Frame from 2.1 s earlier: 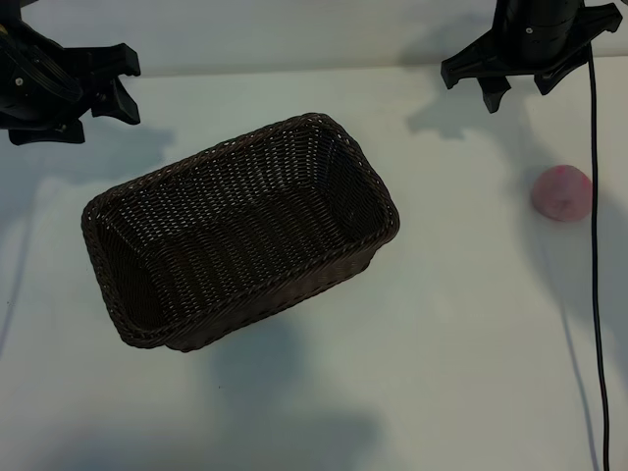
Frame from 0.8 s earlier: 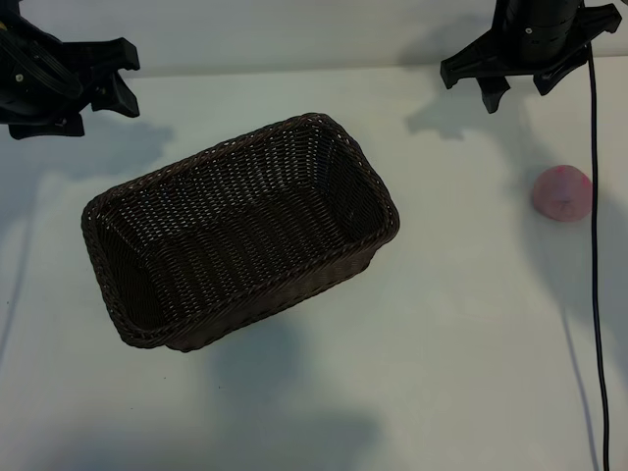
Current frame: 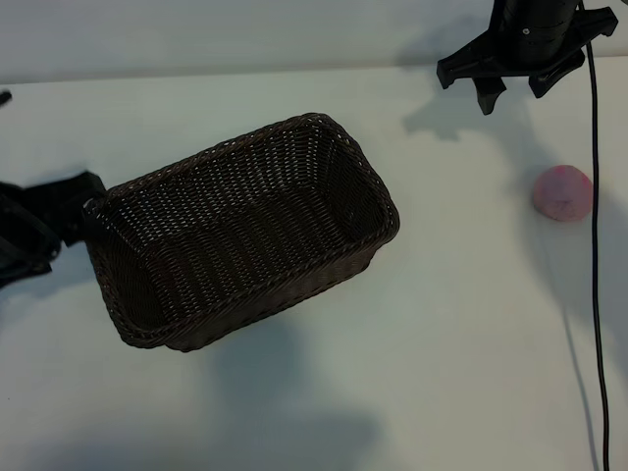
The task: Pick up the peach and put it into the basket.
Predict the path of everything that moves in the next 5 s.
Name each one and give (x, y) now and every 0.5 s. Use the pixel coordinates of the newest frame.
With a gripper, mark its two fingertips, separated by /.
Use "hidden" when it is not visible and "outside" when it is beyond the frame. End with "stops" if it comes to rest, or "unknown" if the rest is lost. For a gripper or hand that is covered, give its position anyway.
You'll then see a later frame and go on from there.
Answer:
dark brown wicker basket: (240, 232) (240, 232) (240, 232) (240, 232) (245, 239) (256, 251) (282, 223) (276, 181) (285, 184) (286, 194) (286, 196)
robot's left gripper: (50, 261)/(96, 235) (92, 271)/(131, 243) (130, 286)/(166, 260) (131, 291)/(165, 268) (140, 299)/(160, 286) (140, 286)/(159, 274) (165, 249)/(183, 237) (162, 197)/(182, 187) (179, 202)/(197, 192) (182, 212)/(200, 202) (175, 211)/(211, 190)

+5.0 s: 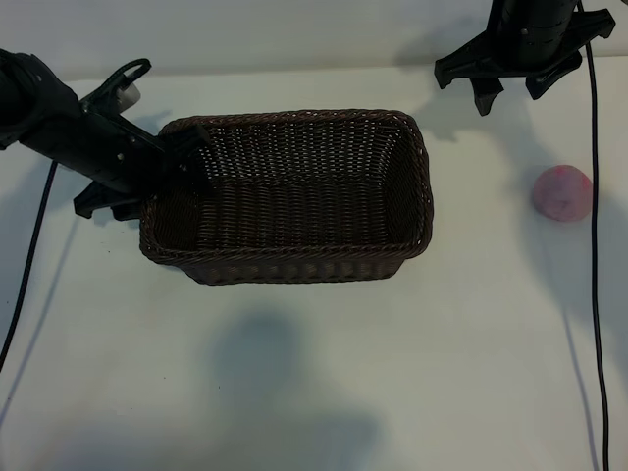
robot's left gripper: (175, 211)/(211, 190) (111, 164)/(157, 148) (8, 176)/(67, 169) (24, 174)/(81, 165) (85, 152)/(134, 137) (93, 147)/(141, 130) (86, 102)/(135, 84) (86, 102)/(135, 83) (83, 105)/(133, 87) (91, 125)/(140, 108) (91, 125)/(140, 109)
robot's right gripper: (483, 109)/(528, 96) (483, 109)/(528, 96) (483, 109)/(528, 96) (503, 102)/(549, 95) (521, 97)/(567, 93) (526, 110)/(571, 106) (528, 130)/(570, 127) (530, 145)/(572, 142) (527, 147)/(568, 145) (522, 175)/(563, 173) (545, 175)/(587, 170)

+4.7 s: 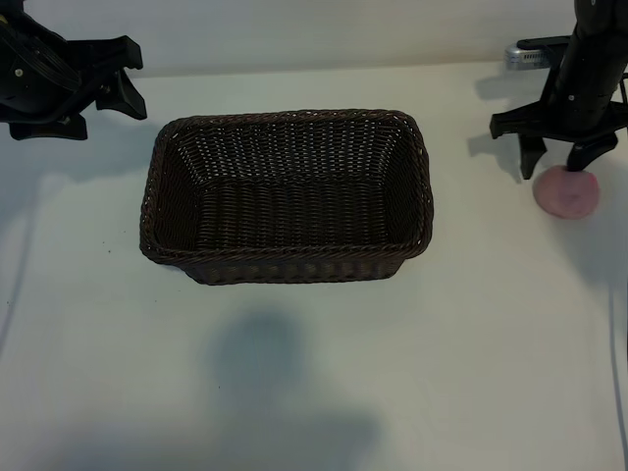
pink peach: (566, 192) (579, 191) (586, 187) (583, 163) (581, 138) (486, 139) (388, 155) (349, 172) (342, 185) (333, 198) (325, 210)
robot's right gripper: (528, 175)/(569, 172) (552, 176)/(594, 170) (571, 175)/(596, 171) (590, 168)/(593, 168) (594, 115)/(597, 115) (465, 112)/(468, 111) (379, 132)/(382, 131) (340, 163)/(344, 161) (319, 169)/(362, 155) (411, 118)/(456, 105) (455, 114)/(502, 102)

